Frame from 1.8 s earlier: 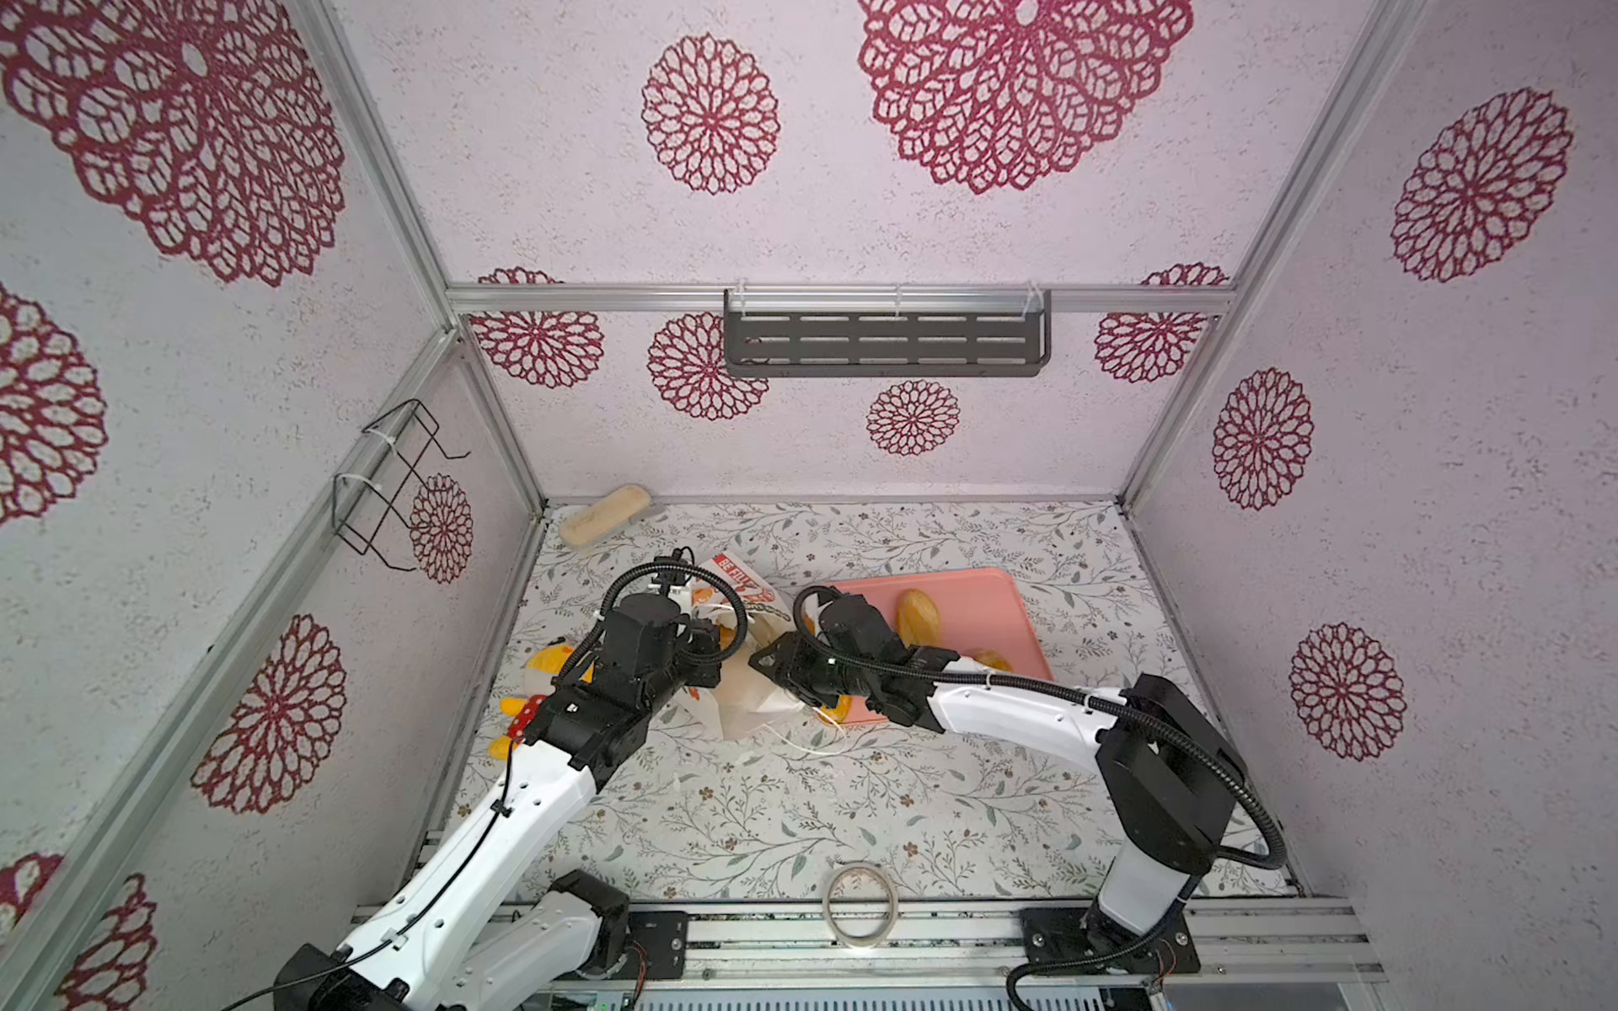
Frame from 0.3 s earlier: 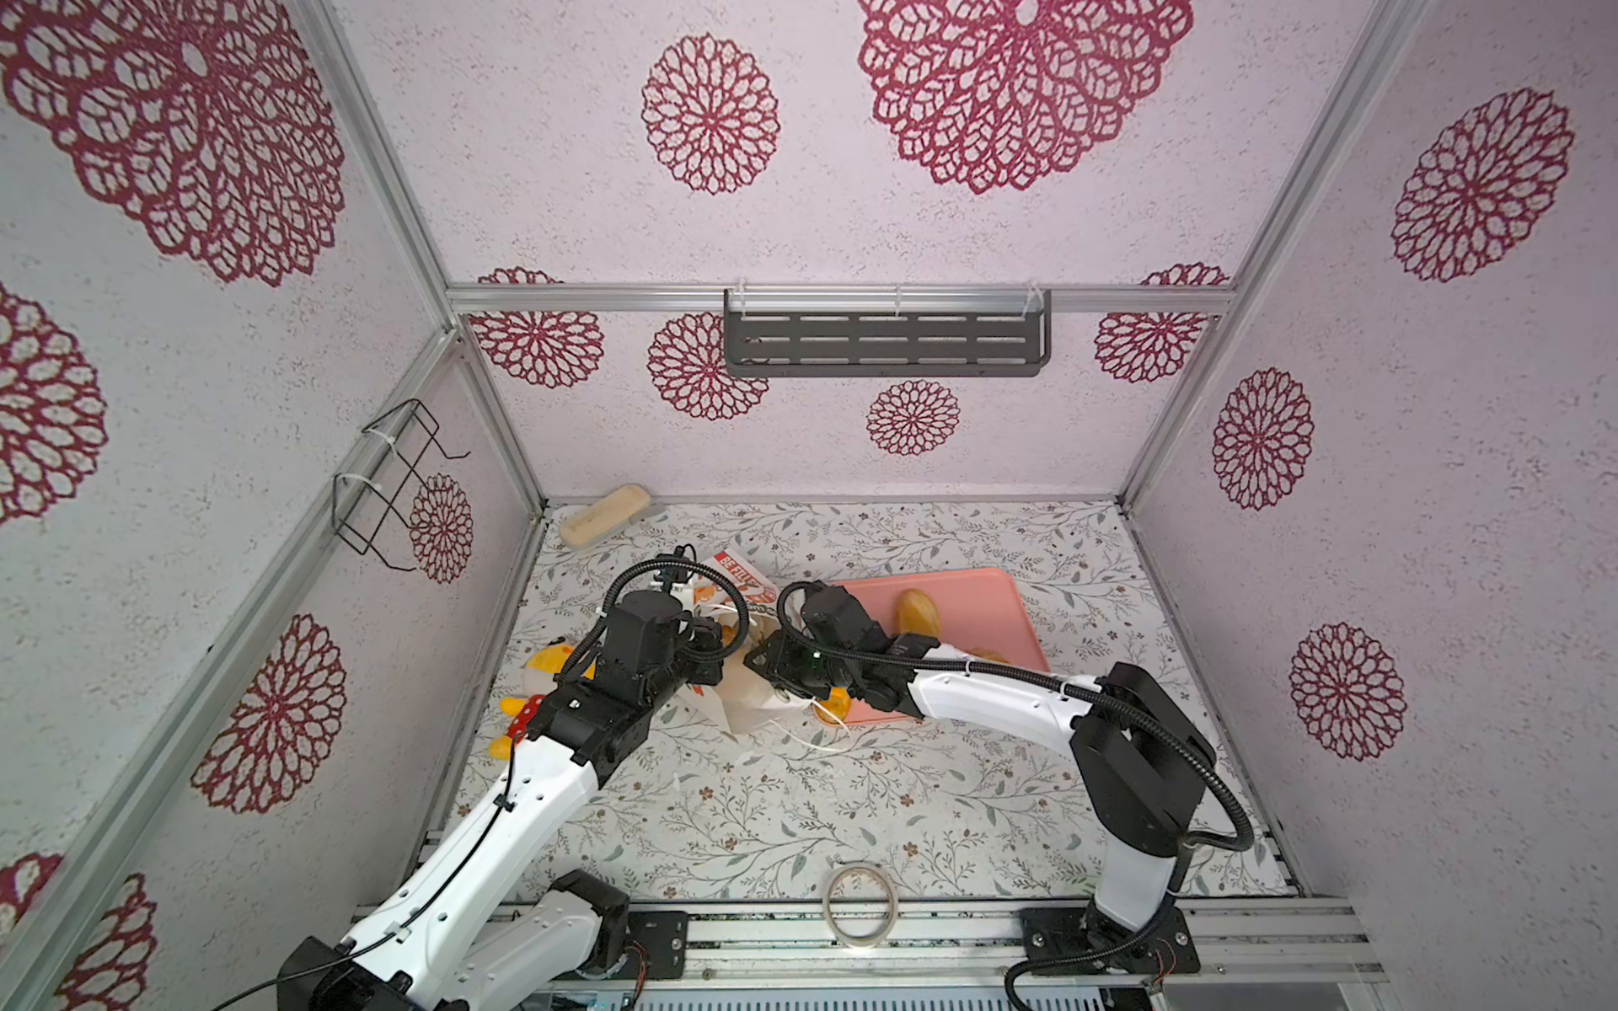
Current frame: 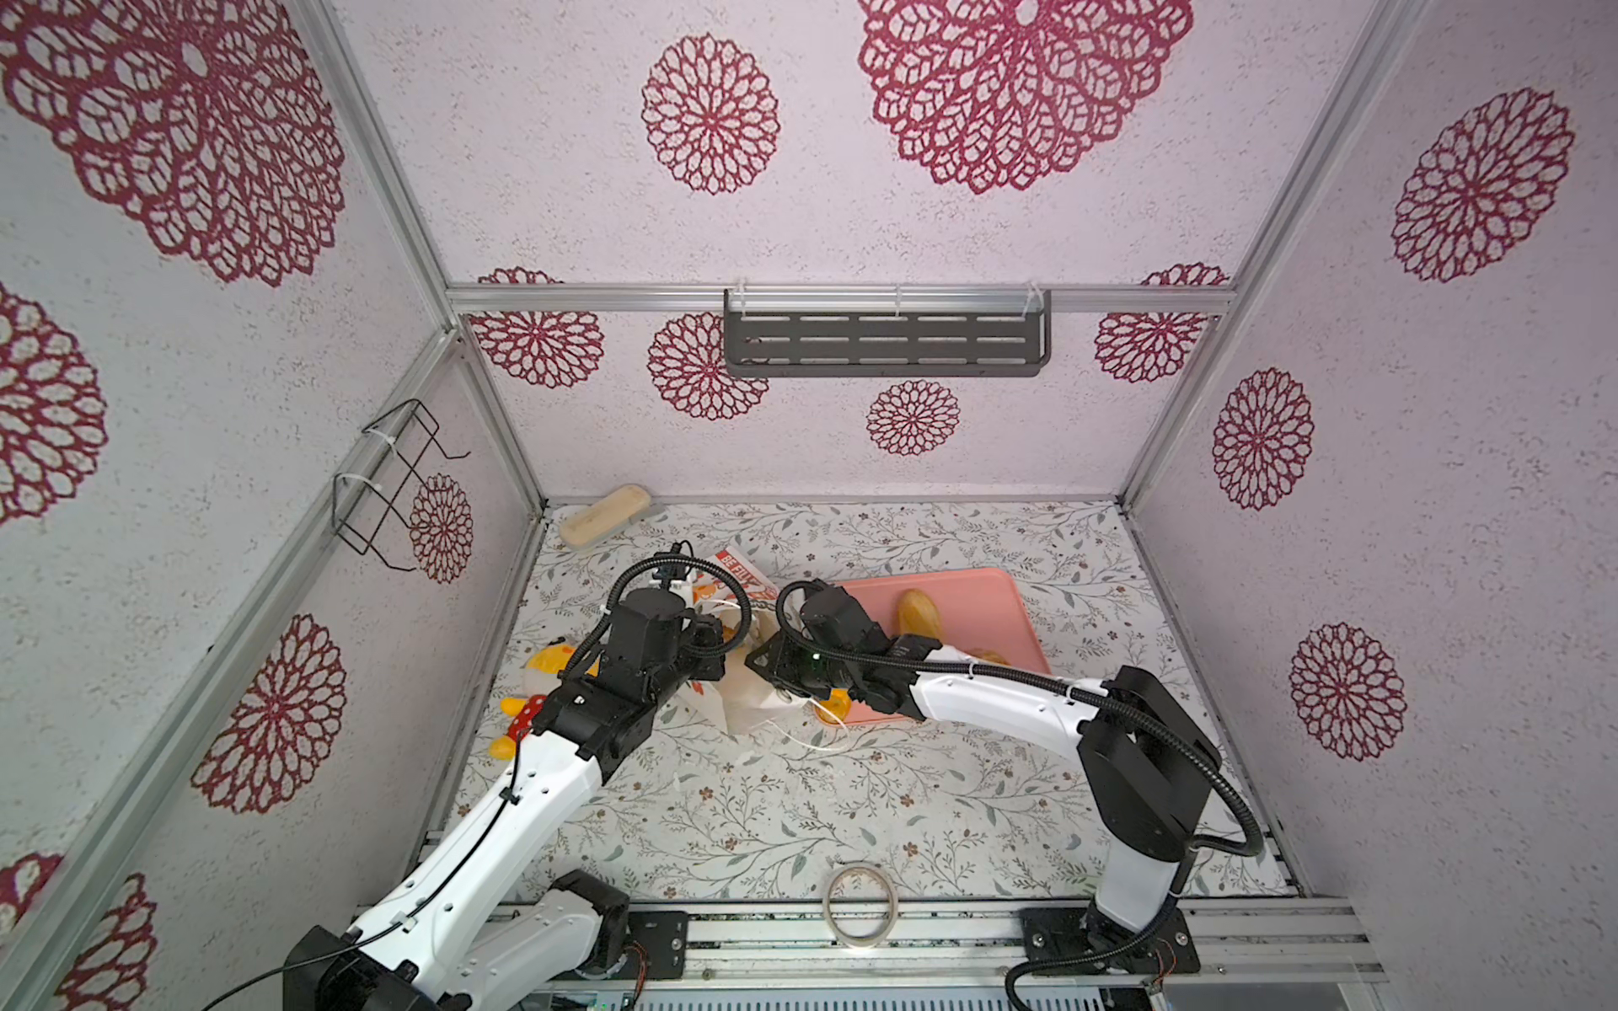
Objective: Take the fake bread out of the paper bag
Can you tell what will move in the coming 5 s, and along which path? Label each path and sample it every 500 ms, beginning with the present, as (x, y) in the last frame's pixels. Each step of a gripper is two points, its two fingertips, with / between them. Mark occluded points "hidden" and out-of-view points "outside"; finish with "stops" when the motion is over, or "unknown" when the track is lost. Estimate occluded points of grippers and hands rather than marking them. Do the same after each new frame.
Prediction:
white-tipped metal tongs: (756, 647) (793, 676) (861, 682) (953, 669) (1014, 640) (1013, 647) (1007, 654) (989, 703) (982, 710) stops
ring-shaped fluted bread: hidden (748, 623) (808, 633) (916, 615) (990, 598) (992, 611) stops
robot's right gripper: (747, 661)/(761, 668) (784, 699)/(799, 704) (883, 728)/(898, 732) (962, 719)/(979, 725) (1010, 667)/(1026, 677) (1011, 672)/(1025, 682) (1011, 671)/(1035, 689) (1018, 675)/(1048, 697) (977, 742)/(1015, 762) (988, 744)/(1013, 759) (999, 733)/(1003, 736)

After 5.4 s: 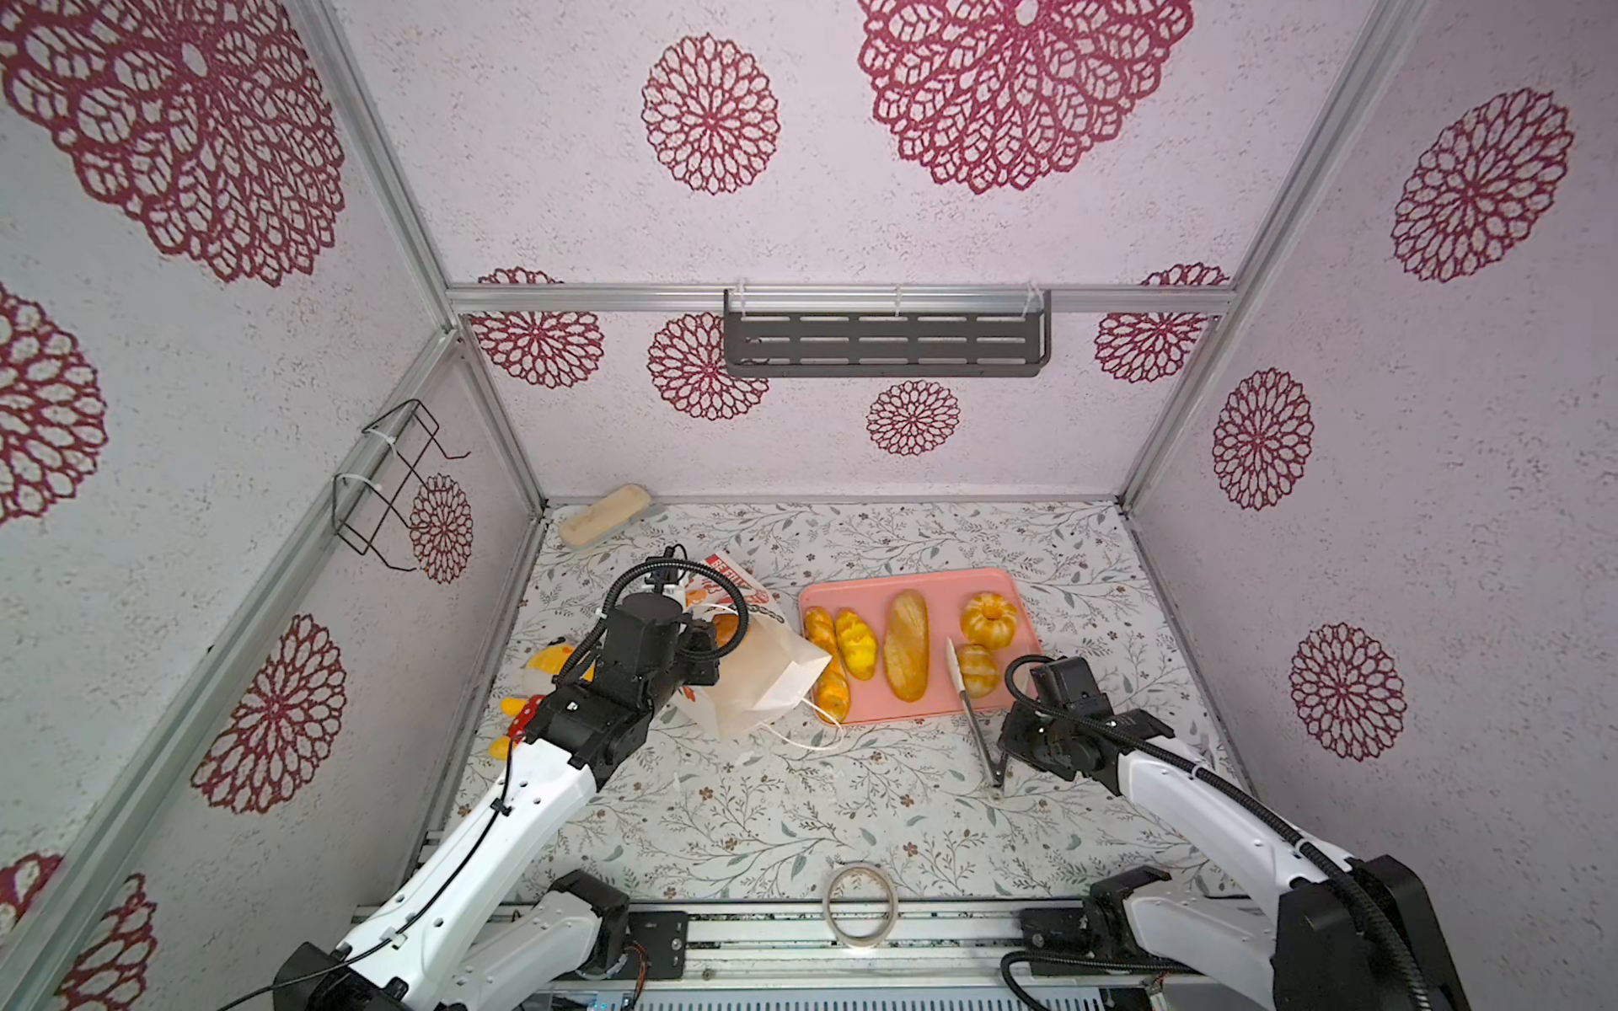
white-tipped metal tongs: (976, 713) (1050, 678) (1102, 651) (1107, 645) (1105, 647) (1105, 647) (1103, 653) (1078, 661) (1054, 646) (994, 639) (901, 670)
robot's right gripper: (1008, 739)/(1012, 741) (1071, 704)/(1076, 707) (1128, 673)/(1132, 675) (1100, 633)/(1151, 659) (1084, 670)/(1145, 693) (1087, 663)/(1136, 679) (1087, 675)/(1103, 679) (1073, 671)/(1093, 680) (1059, 665)/(1082, 681) (1014, 669)/(1036, 681) (949, 700)/(968, 705)

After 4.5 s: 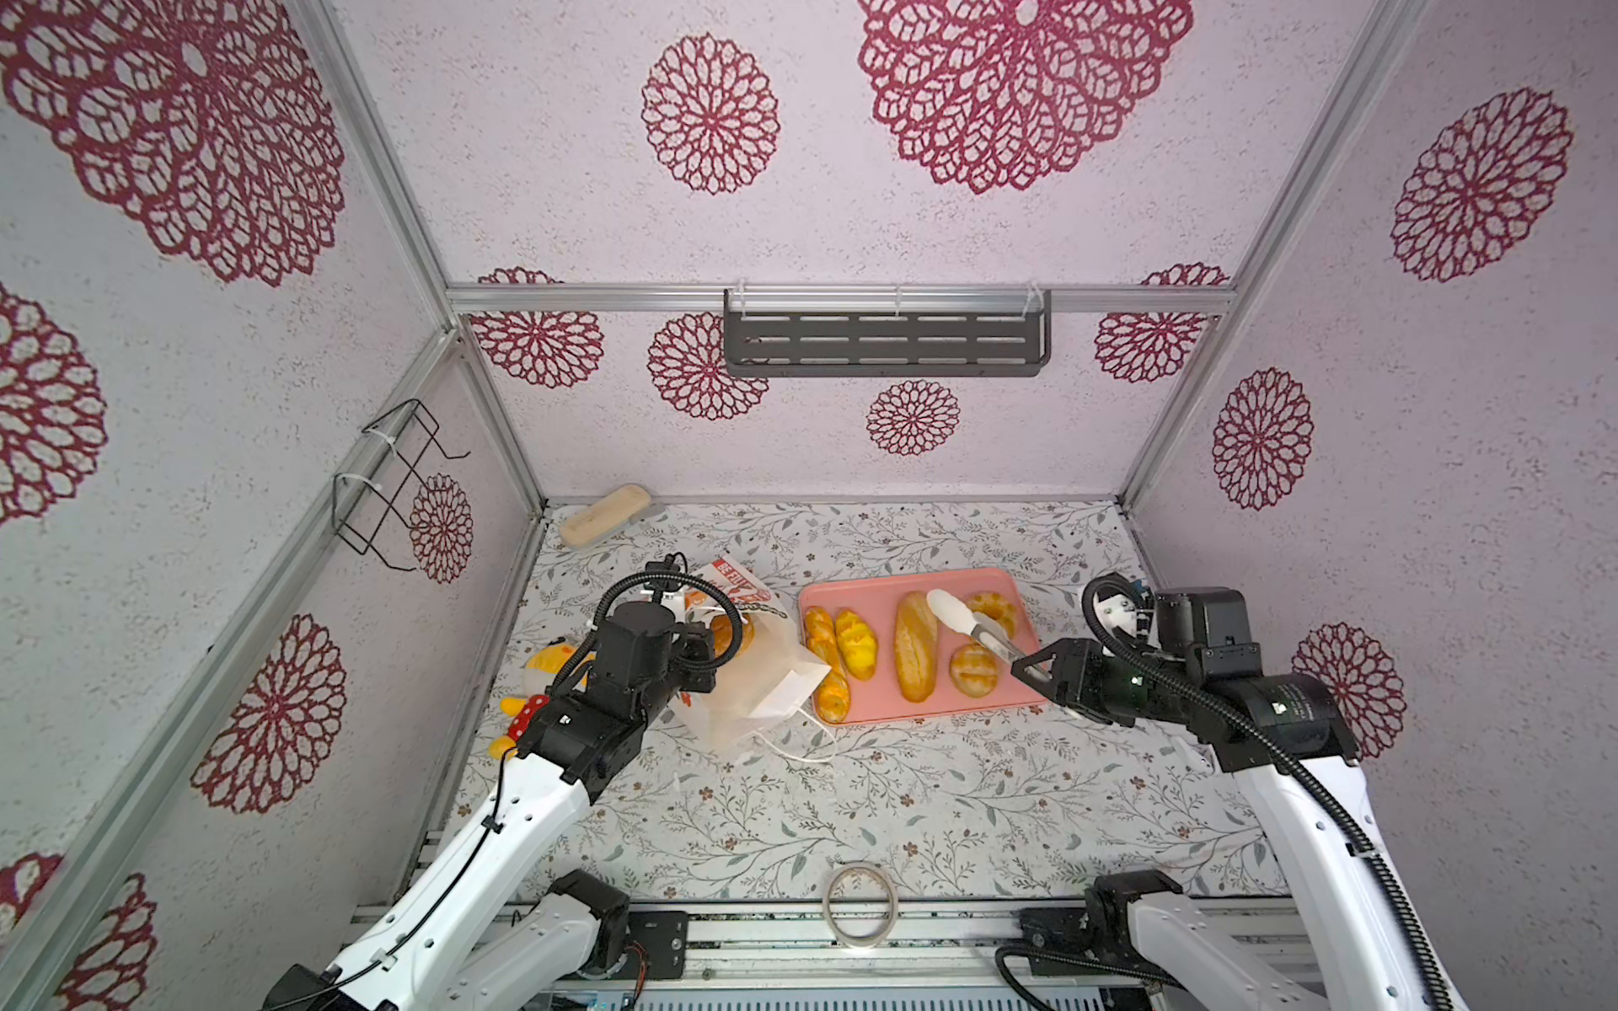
white-tipped metal tongs: (994, 639) (901, 670) (809, 700) (814, 682) (794, 660) (776, 647) stops
robot's right gripper: (1014, 669)/(1036, 681) (949, 700)/(968, 705) (840, 723)/(861, 724) (804, 692)/(825, 694) (792, 668)/(816, 671) (776, 661)/(803, 664) (773, 667)/(793, 668) (770, 664)/(792, 666) (772, 648)/(794, 650) (786, 659)/(808, 662) (772, 653)/(796, 658)

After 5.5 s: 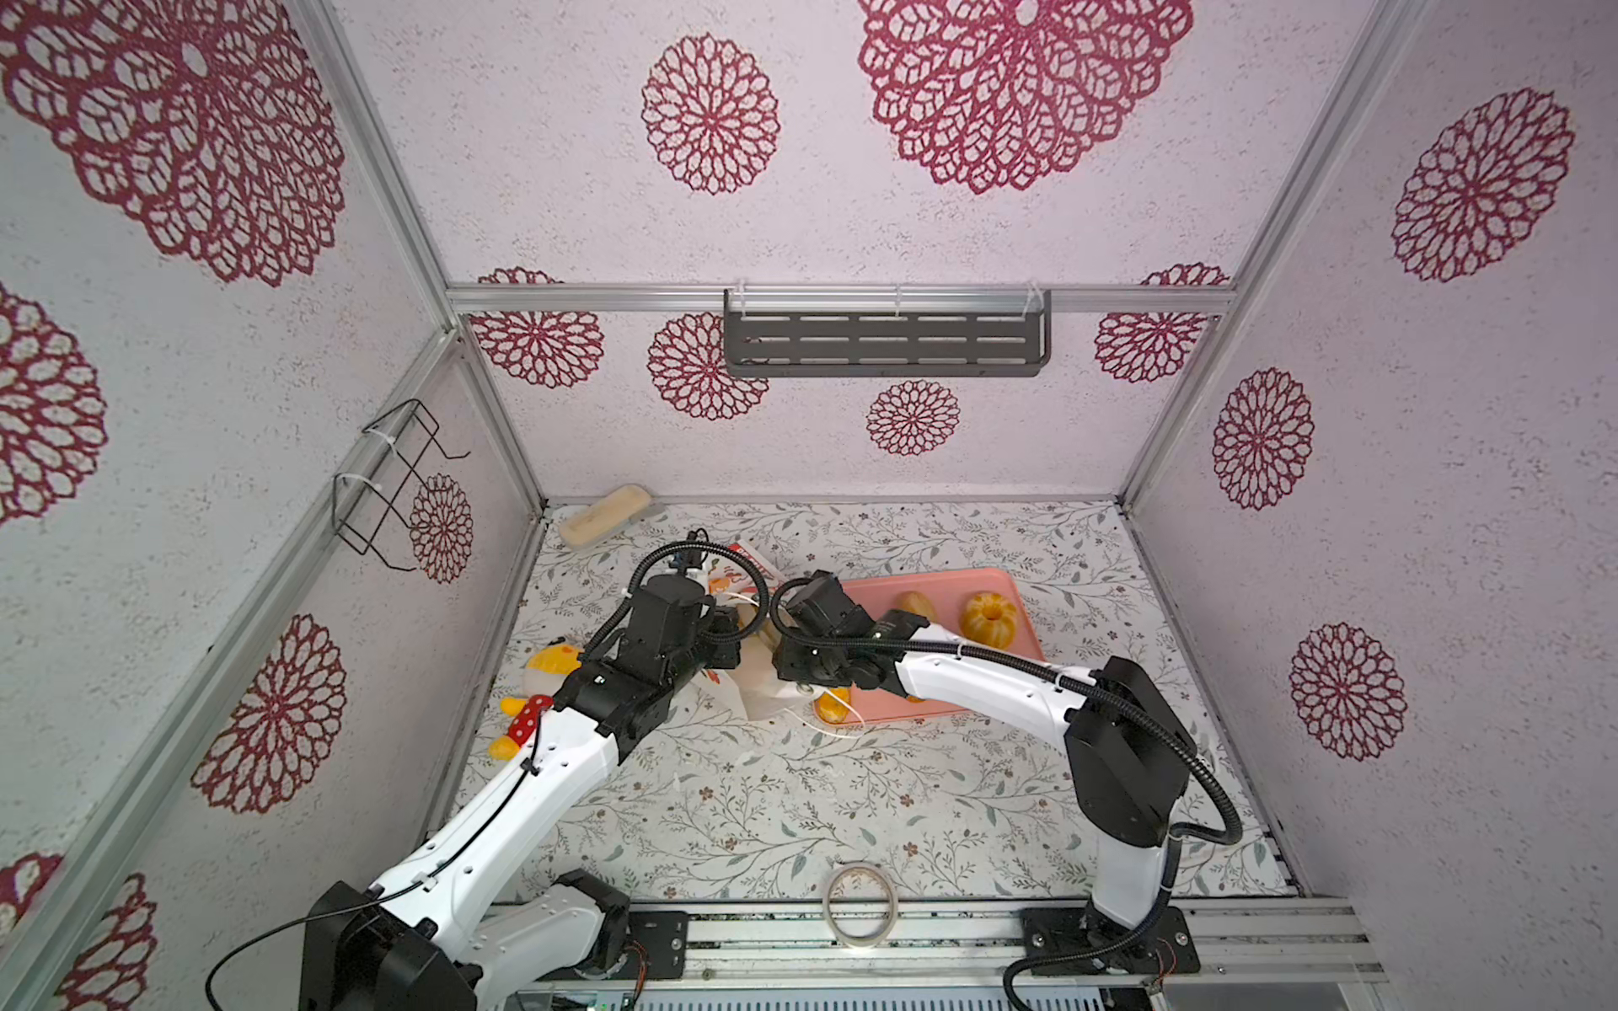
white-tipped metal tongs: (771, 645) (772, 645) (773, 645) (777, 647) (796, 661) (815, 675) (847, 694) (893, 680) (922, 626) (936, 610) (916, 622)
round brown bun: hidden hidden hidden hidden hidden (769, 650) (797, 668) (834, 643) (876, 581) (905, 575) (882, 592)
robot's left gripper: (727, 614)/(730, 614) (729, 615)/(731, 615) (729, 614)/(732, 614) (729, 613)/(732, 613) (728, 608)/(731, 608) (721, 608)/(724, 608) (718, 609)/(721, 608) (709, 607)/(712, 606) (707, 608)/(710, 607) stops
robot's right gripper: (776, 656)/(801, 661) (780, 659)/(812, 664) (781, 658)/(804, 661) (787, 656)/(806, 657) (810, 670)/(828, 670) (825, 697)/(843, 696) (870, 727)/(889, 726) (914, 732)/(932, 732) (947, 648)/(966, 651) (940, 629)/(958, 632) (915, 637)/(932, 639)

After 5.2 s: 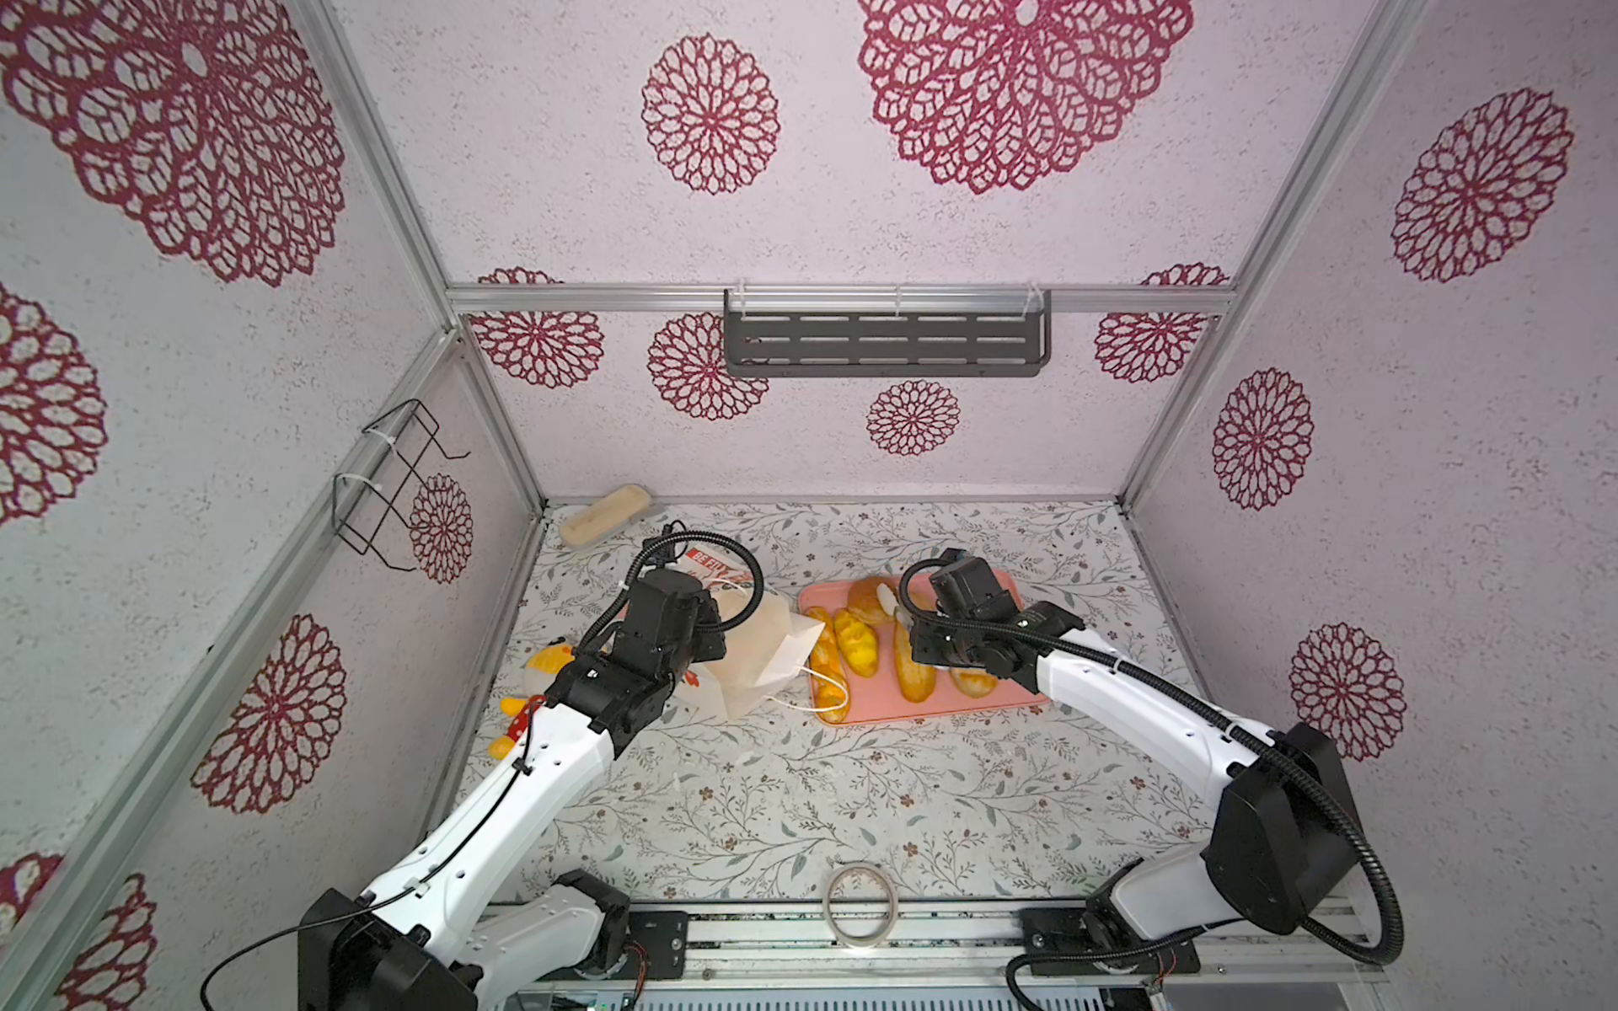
white-tipped metal tongs: (908, 627) (914, 631) (899, 652) (874, 693) (870, 715) (870, 716) (869, 718) (876, 709) (954, 682) (1107, 655) (1085, 627)
robot's right gripper: (914, 637)/(930, 639) (928, 646)/(945, 647) (917, 642)/(949, 644) (912, 654)/(951, 656) (883, 724)/(919, 713) (886, 721)/(910, 715) (871, 721)/(888, 716) (884, 720)/(887, 719) (938, 689)/(941, 689) (1128, 648)/(1131, 649) (1108, 603)/(1145, 612)

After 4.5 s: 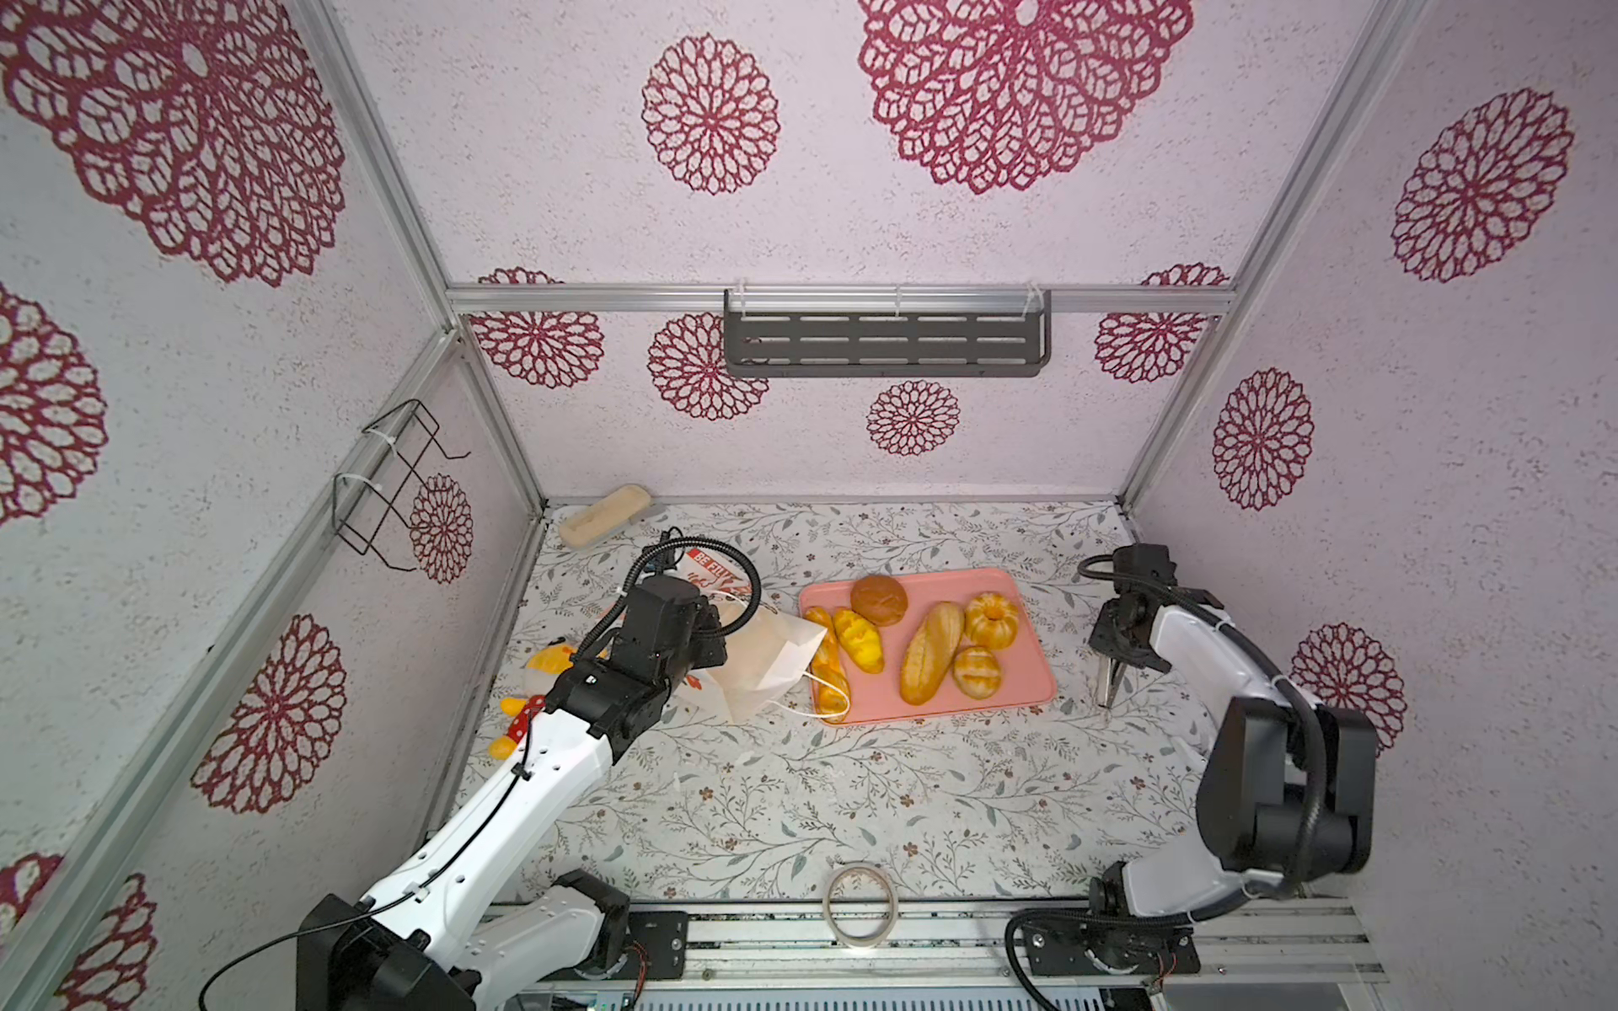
white-tipped metal tongs: (1107, 655) (1085, 627) (1085, 631) (1082, 633) (1081, 633) (1085, 633) (1092, 648) (1071, 661) (1014, 658) (975, 657) (871, 704)
robot's right gripper: (1127, 648)/(1131, 649) (1108, 603)/(1145, 612) (1095, 637)/(1152, 670) (1058, 649)/(1113, 667) (1057, 644)/(1099, 655) (1066, 636)/(1103, 644) (1075, 667)/(1091, 672) (1059, 664)/(1076, 673) (1013, 677)/(1036, 689) (980, 677)/(1000, 684) (907, 736)/(927, 735)

